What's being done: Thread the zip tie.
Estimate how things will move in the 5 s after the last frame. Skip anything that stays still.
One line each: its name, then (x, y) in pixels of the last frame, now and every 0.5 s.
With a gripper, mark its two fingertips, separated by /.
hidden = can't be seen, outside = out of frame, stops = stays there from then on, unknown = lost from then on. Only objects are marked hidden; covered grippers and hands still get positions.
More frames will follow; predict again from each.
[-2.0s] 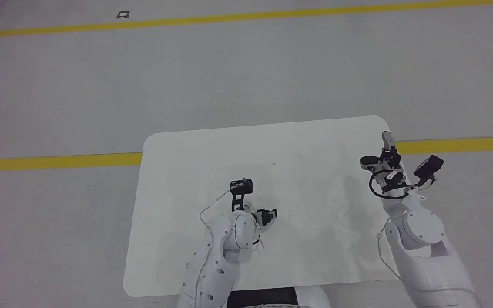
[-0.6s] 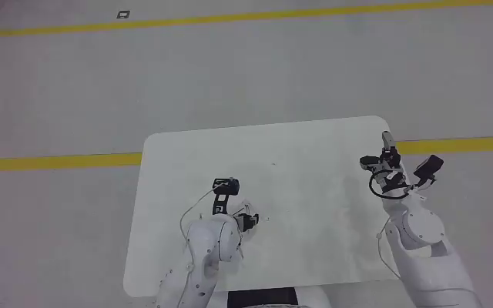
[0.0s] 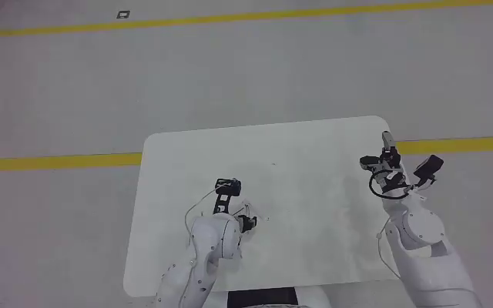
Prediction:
robot's left gripper: (213, 215)/(257, 221) (213, 208)/(256, 217) (215, 209)/(257, 218) (222, 208)/(261, 219) (238, 212)/(246, 214) (239, 212)/(250, 215) (242, 213)/(249, 215) stops

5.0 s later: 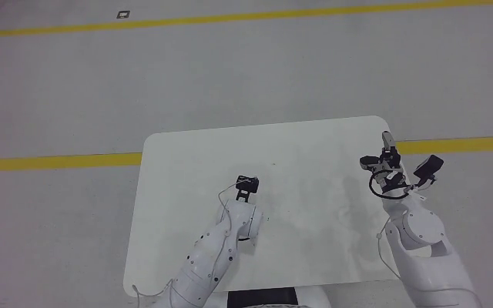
black zip tie: hidden hidden hidden hidden hidden (235, 225) (234, 222) (225, 219) (225, 229) (222, 235) (224, 227)
robot's left gripper: (243, 215)/(247, 216) (238, 214)/(249, 217) (244, 215)/(244, 215) (243, 215)/(243, 216) (238, 216)/(238, 216) (236, 222)/(236, 222) (233, 223)/(233, 223) (225, 217)/(226, 217) (226, 228)/(226, 228) (224, 234)/(224, 235) (226, 227)/(226, 227)

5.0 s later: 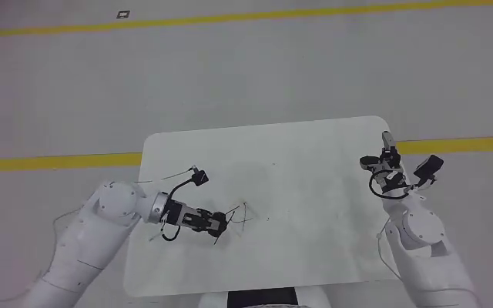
black zip tie: (224, 227) (220, 219) (224, 215) (230, 209) (230, 209) (230, 209) (230, 209) (230, 209) (229, 210) (227, 213) (226, 215)
robot's left gripper: (226, 227)/(226, 227) (222, 219)/(222, 219) (228, 215)/(228, 215) (231, 208)/(231, 208) (231, 208)/(231, 208) (231, 208)/(231, 208) (231, 208)/(231, 208) (231, 208)/(231, 208) (231, 208)/(231, 208) (229, 211)/(229, 211) (228, 214)/(228, 214)
robot's right gripper: (387, 131)/(366, 158) (387, 131)/(366, 158) (387, 131)/(366, 158) (387, 131)/(366, 158) (355, 139)/(345, 163) (309, 152)/(310, 172) (291, 157)/(293, 175) (261, 169)/(262, 184) (261, 169)/(262, 184) (261, 169)/(262, 184) (258, 176)/(255, 194)

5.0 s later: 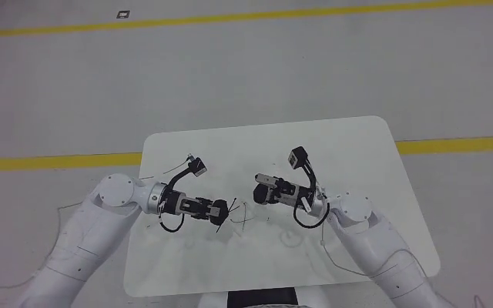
black zip tie: (226, 215) (226, 215) (226, 215) (226, 215) (226, 215) (226, 215) (226, 215) (228, 215) (230, 214) (239, 189) (240, 184)
robot's left gripper: (228, 214)/(228, 214) (228, 214)/(228, 214) (228, 214)/(228, 214) (228, 214)/(228, 214) (228, 214)/(228, 214) (228, 214)/(228, 214) (228, 214)/(228, 214) (228, 214)/(228, 214) (229, 213)/(229, 214) (228, 202)/(225, 199) (229, 199)/(227, 196)
robot's right gripper: (258, 176)/(255, 194) (254, 182)/(247, 206) (247, 176)/(241, 201) (245, 179)/(241, 202) (235, 192)/(235, 193) (235, 192)/(235, 197) (234, 196)/(233, 199) (233, 198)/(233, 199) (235, 197)/(235, 197) (250, 174)/(250, 175) (252, 170)/(252, 170)

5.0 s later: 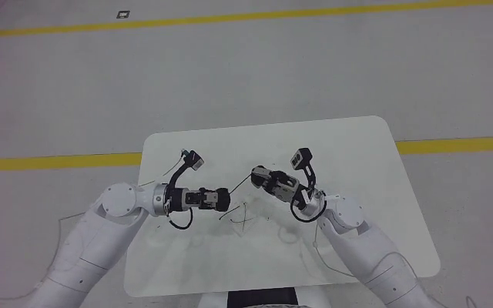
black zip tie: (240, 184) (247, 170) (245, 172) (243, 172) (242, 175) (241, 178) (239, 180) stops
robot's left gripper: (229, 199)/(227, 196) (237, 188)/(231, 178) (240, 189)/(234, 177) (241, 185)/(237, 174) (241, 184)/(238, 173) (240, 183)/(238, 172) (241, 180)/(241, 171) (244, 178)/(245, 172) stops
robot's right gripper: (252, 170)/(252, 170) (262, 160)/(262, 161) (259, 162)/(259, 162) (256, 163)/(256, 163) (254, 165)/(254, 165) (255, 169)/(255, 169) (252, 173)/(252, 173) stops

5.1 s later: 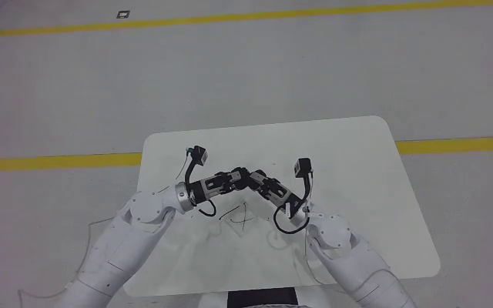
black zip tie: (237, 180) (237, 180) (237, 180) (237, 180) (237, 180) (238, 180) (239, 180) (238, 181) (233, 182) (215, 186) (207, 194)
robot's left gripper: (246, 176)/(248, 172) (248, 176)/(248, 173) (248, 175)/(248, 173) (247, 176)/(248, 174) (248, 176)/(249, 175) (249, 176)/(249, 176) (249, 176)/(249, 176) (246, 178)/(246, 178) (246, 179)/(246, 179) (221, 184)/(221, 184) (217, 192)/(217, 192)
robot's right gripper: (250, 174)/(250, 174) (250, 173)/(250, 174) (251, 173)/(251, 173) (251, 173)/(251, 173) (251, 172)/(251, 172) (252, 172)/(252, 172) (253, 172)/(252, 173) (269, 160)/(263, 177) stops

